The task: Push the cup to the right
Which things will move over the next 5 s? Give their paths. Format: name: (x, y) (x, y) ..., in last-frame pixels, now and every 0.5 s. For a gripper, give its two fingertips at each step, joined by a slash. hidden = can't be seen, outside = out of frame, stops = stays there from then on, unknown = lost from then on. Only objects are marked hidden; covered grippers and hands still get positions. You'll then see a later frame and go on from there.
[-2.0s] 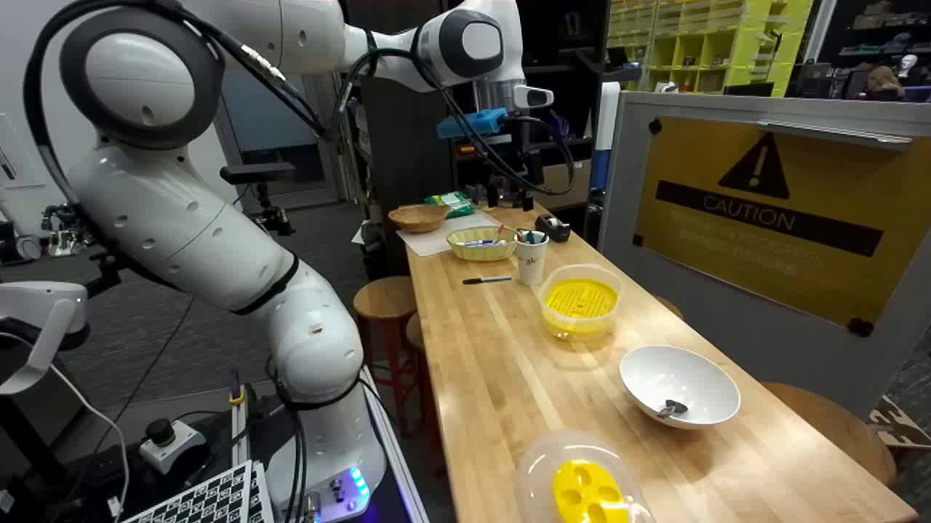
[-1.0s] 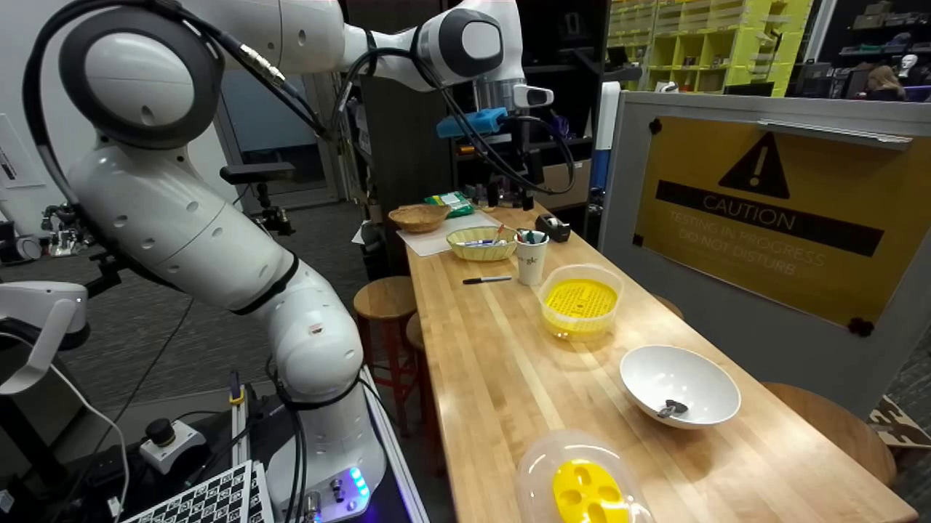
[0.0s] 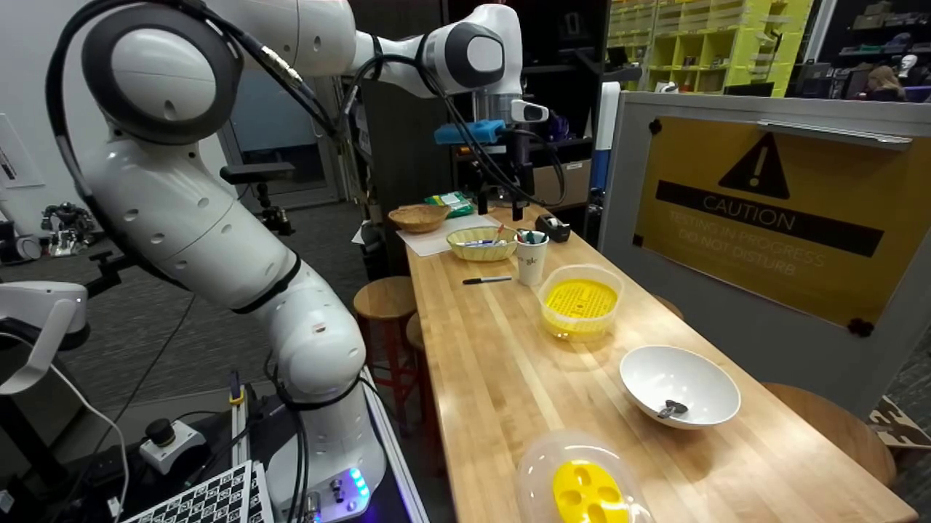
gripper: (517, 220)/(484, 215) (503, 218)/(471, 211) (495, 210)/(462, 205) (491, 206)/(457, 203) (487, 203)/(451, 204) (469, 211)/(435, 211) (454, 209)/(424, 207) (460, 207)/(432, 203) (484, 202)/(458, 195) (492, 204)/(467, 197) (509, 203)/(486, 194)

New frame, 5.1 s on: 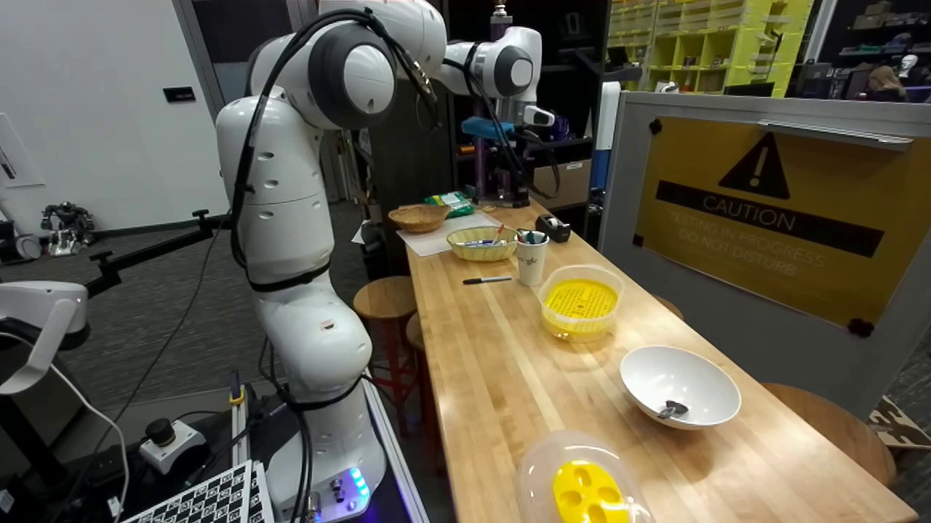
gripper: (517, 201)/(494, 191) (529, 201)/(507, 191) (531, 205)/(509, 195) (536, 212)/(515, 201) (541, 216)/(521, 205) (541, 225)/(521, 213) (542, 232)/(522, 220) (542, 239)/(523, 227) (542, 244)/(523, 231) stops

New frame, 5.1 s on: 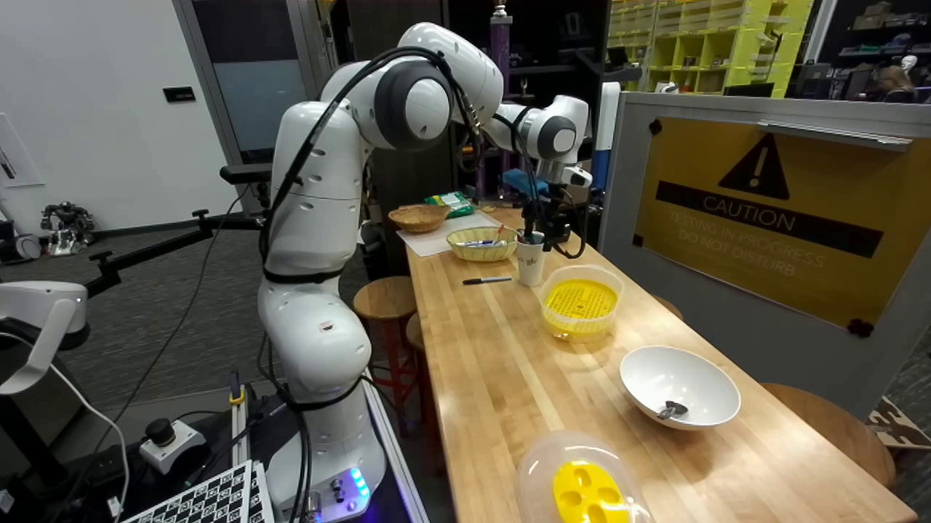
gripper: (545, 250)/(527, 236) (547, 251)/(529, 237) (544, 251)/(531, 241) (540, 249)/(534, 245) (540, 247)/(535, 244) (540, 247)/(535, 244) (539, 247)/(535, 244) (540, 248)/(536, 244) (544, 249)/(540, 245) stops

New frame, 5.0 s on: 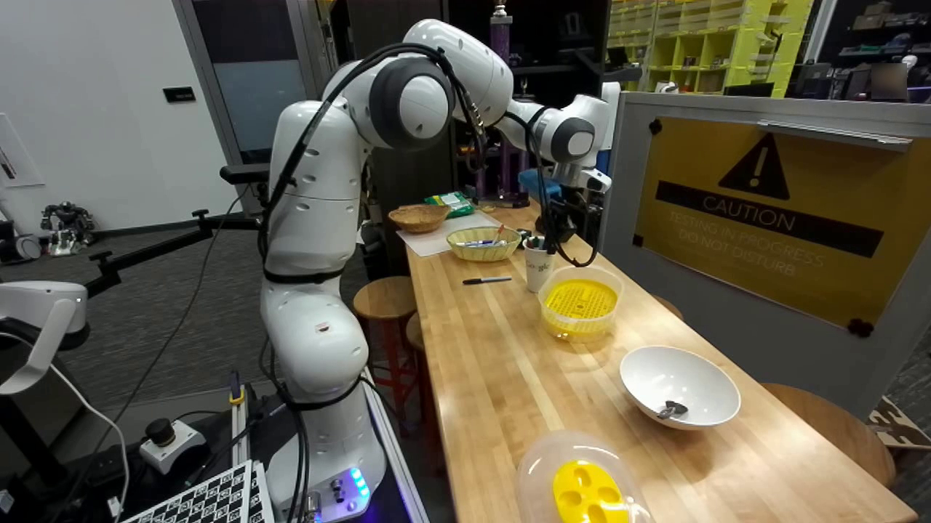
white paper cup with markers: (538, 264) (541, 265) (543, 266) (546, 267) (552, 270) (558, 272) (564, 274) (571, 275) (575, 277) stops
clear container with yellow insert: (580, 302) (581, 303) (582, 304) (584, 305) (589, 307) (595, 310) (601, 312) (607, 316) (613, 319) stops
gripper: (550, 252)/(546, 249) (553, 254)/(549, 250) (555, 254)/(551, 250) (558, 255)/(554, 251) (563, 258)/(560, 253) (568, 260)/(565, 255) (575, 263)/(572, 258) (581, 266)/(578, 261) (586, 268)/(583, 263) stops

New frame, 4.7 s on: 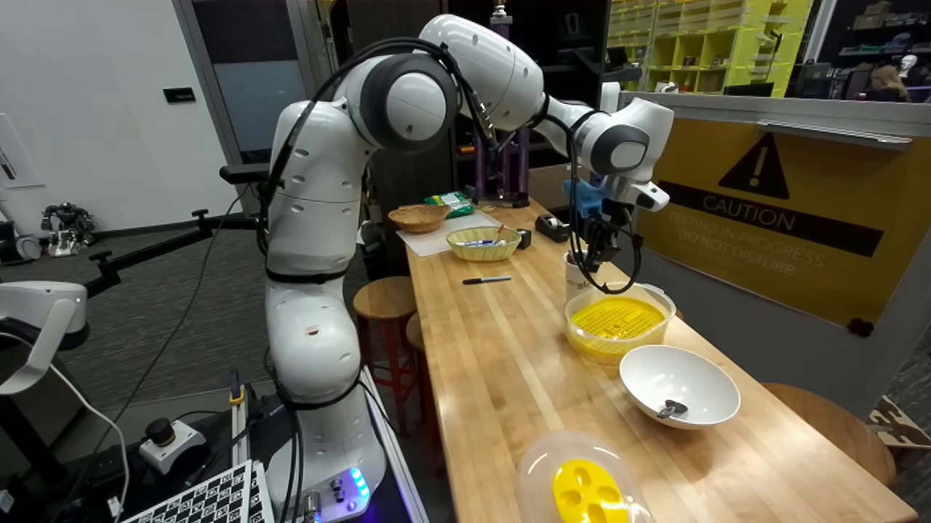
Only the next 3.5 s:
gripper: (592, 271)/(589, 266) (593, 271)/(590, 266) (592, 274)/(587, 266) (595, 278)/(583, 260) (602, 263)/(589, 243) (591, 238)/(576, 219) (562, 234)/(545, 218) (561, 238)/(540, 223)

